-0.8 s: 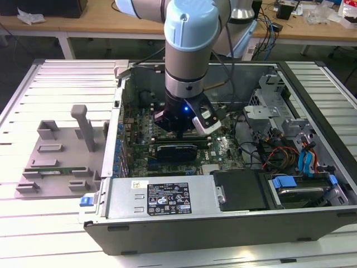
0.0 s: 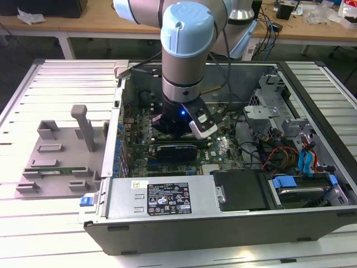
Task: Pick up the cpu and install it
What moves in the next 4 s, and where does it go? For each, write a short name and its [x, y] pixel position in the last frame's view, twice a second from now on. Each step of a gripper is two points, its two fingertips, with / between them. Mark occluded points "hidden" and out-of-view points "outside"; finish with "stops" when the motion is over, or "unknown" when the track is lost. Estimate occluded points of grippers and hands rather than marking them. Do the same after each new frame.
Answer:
gripper: [178, 145]/[178, 145] [175, 145]/[175, 145] [170, 143]/[170, 143] [168, 142]/[168, 142] [168, 140]/[168, 140] [168, 138]/[168, 138] [177, 137]/[177, 137] [183, 132]/[182, 132] [183, 126]/[183, 126]

